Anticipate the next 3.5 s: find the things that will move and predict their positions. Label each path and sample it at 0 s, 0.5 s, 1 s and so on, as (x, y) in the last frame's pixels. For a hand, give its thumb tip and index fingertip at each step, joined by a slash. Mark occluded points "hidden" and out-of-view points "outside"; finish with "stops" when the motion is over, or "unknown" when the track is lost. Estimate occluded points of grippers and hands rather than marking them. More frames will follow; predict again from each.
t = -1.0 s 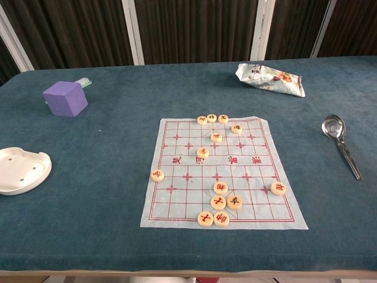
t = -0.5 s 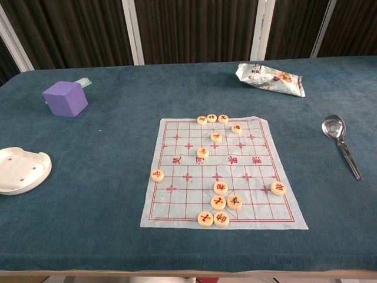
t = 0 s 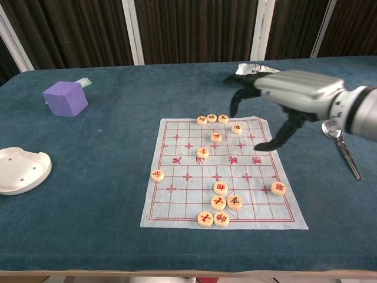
round wooden xiangqi piece with red character: (203, 153) (203, 153) (203, 153) (204, 154) (204, 150) (225, 140) (230, 141) (229, 144)
right robot hand: (255, 148)/(233, 116) (216, 153)/(204, 134) (206, 159)/(197, 145) (204, 161)/(198, 150) (203, 157)/(199, 147) (223, 147)/(219, 137) (229, 148)/(224, 138) (229, 146)/(220, 134)

